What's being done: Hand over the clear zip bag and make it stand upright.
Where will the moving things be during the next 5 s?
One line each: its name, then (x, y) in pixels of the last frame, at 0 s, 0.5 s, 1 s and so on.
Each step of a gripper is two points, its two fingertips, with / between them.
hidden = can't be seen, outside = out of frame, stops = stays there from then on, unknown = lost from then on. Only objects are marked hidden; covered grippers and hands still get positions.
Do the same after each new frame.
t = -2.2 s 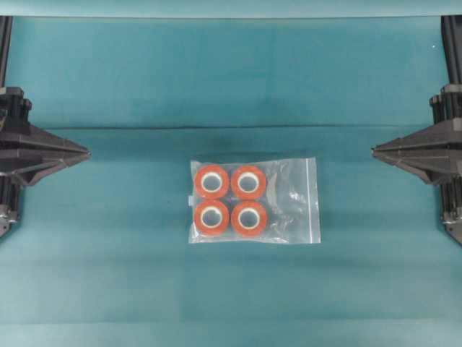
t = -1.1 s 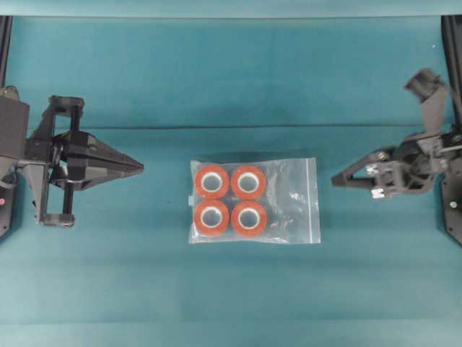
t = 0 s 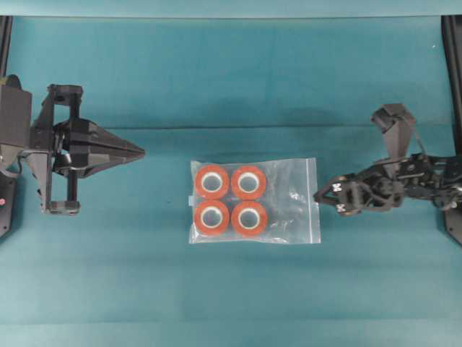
clear zip bag with orange tape rolls: (254, 201) (254, 201) (253, 201) (253, 201) (251, 201) (252, 198) (265, 188) (278, 177) (265, 174) (251, 166) (246, 178)
left gripper: (144, 151)/(144, 154) (144, 151)/(144, 154) (144, 151)/(144, 154) (144, 151)/(144, 154) (146, 152)/(146, 156) (147, 151)/(148, 158) (145, 142)/(147, 164) (143, 132)/(145, 170) (138, 133)/(142, 172) stops
right gripper: (314, 195)/(315, 199) (293, 207)/(295, 210) (282, 200)/(284, 204) (291, 202)/(292, 205) (287, 198)/(288, 201) (283, 192)/(284, 195) (279, 179)/(280, 182) (275, 166)/(276, 169) (270, 157)/(271, 161) (263, 150)/(262, 154) (258, 155)/(258, 159)

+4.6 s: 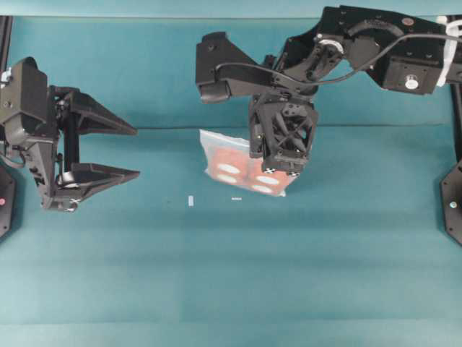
clear zip bag with orange tape rolls: (249, 164) (245, 181) (240, 178) (236, 176) stops
left gripper: (137, 132)/(139, 173) (137, 131)/(139, 173) (137, 130)/(139, 172) (137, 130)/(139, 172) (139, 133)/(142, 175) (153, 148)/(156, 186) (182, 159)/(186, 194) (210, 162)/(215, 197) (222, 164)/(228, 195) (227, 168)/(233, 192) (230, 171)/(237, 190)
right gripper: (261, 149)/(260, 153) (257, 157)/(257, 160) (251, 156)/(251, 159) (247, 155)/(247, 159) (245, 159)/(245, 162) (243, 160)/(243, 164) (242, 161)/(242, 165) (242, 162)/(242, 166) stops

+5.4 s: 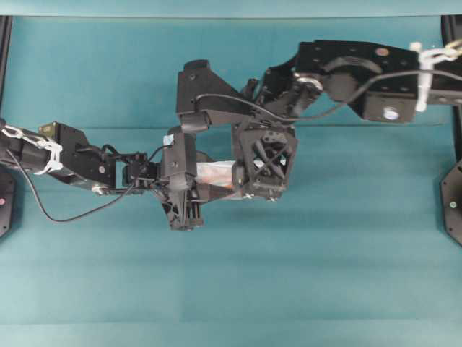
right gripper: (235, 148)/(234, 175) (249, 137)/(248, 176) (282, 124)/(282, 162) (301, 125)/(300, 164) (320, 127)/(319, 167) (331, 128)/(330, 169) stops

